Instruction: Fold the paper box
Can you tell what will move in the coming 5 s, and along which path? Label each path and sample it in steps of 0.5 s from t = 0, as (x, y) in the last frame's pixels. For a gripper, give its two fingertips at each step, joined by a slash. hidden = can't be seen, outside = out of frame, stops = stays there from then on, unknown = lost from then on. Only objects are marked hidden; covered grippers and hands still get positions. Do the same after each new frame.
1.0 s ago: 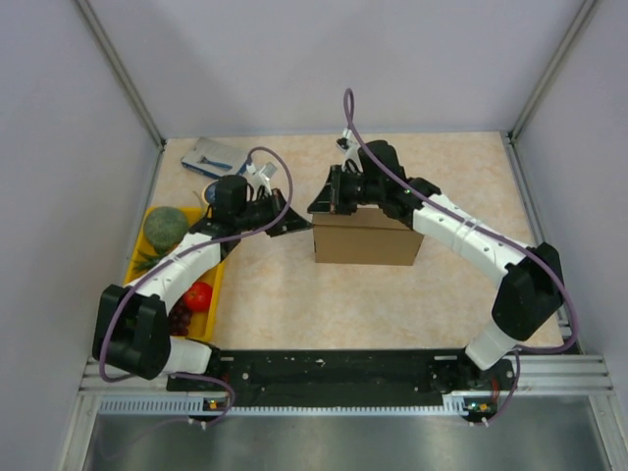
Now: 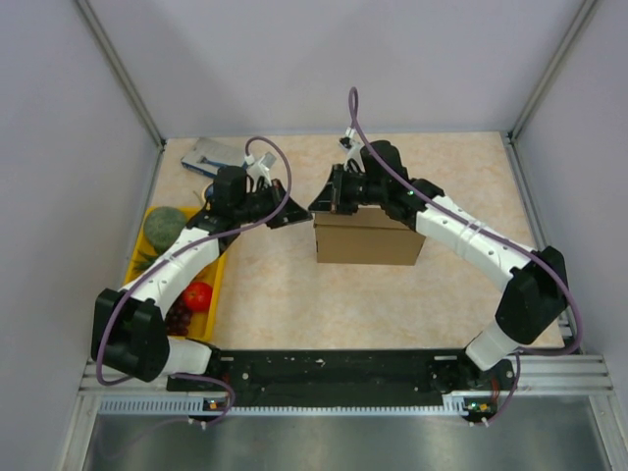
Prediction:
robot's right gripper: (309, 209)/(309, 209) (311, 212)/(313, 212) (401, 201)/(425, 204) (416, 231)/(427, 235) (421, 226)/(431, 231) (422, 223)/(428, 225) (421, 216)/(428, 218) (379, 194)/(386, 195) (368, 208)/(375, 210) (387, 210)/(399, 214) (414, 217)/(434, 223)

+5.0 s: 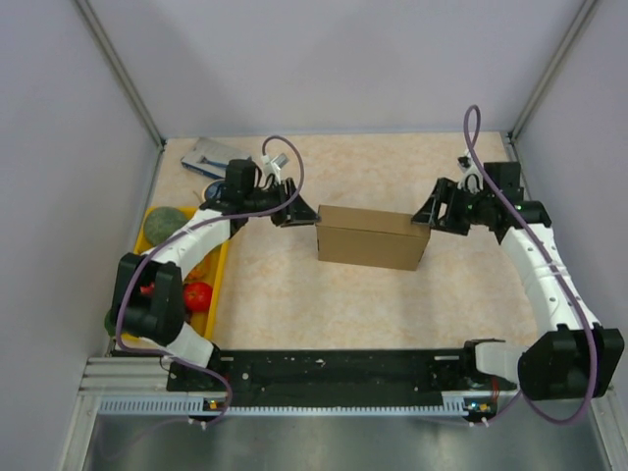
brown cardboard box: (373, 237) (368, 247) (365, 251) (362, 255) (369, 246) (415, 205) (462, 165) (467, 175) stops
robot's left gripper: (314, 221)/(320, 218) (310, 244)/(313, 245) (281, 273)/(297, 275) (226, 247)/(248, 248) (186, 262)/(208, 259) (194, 257)/(215, 255) (213, 250)/(233, 248) (228, 247)/(246, 245) (237, 247)/(254, 245) stops
robot's right gripper: (414, 220)/(431, 225) (417, 248)/(425, 250) (415, 271)/(437, 282) (343, 302)/(363, 275) (358, 289)/(370, 265) (395, 222)/(417, 210) (432, 171)/(453, 167) (437, 177)/(459, 180) (441, 174)/(462, 184) (444, 169)/(464, 182) (429, 141)/(459, 151)

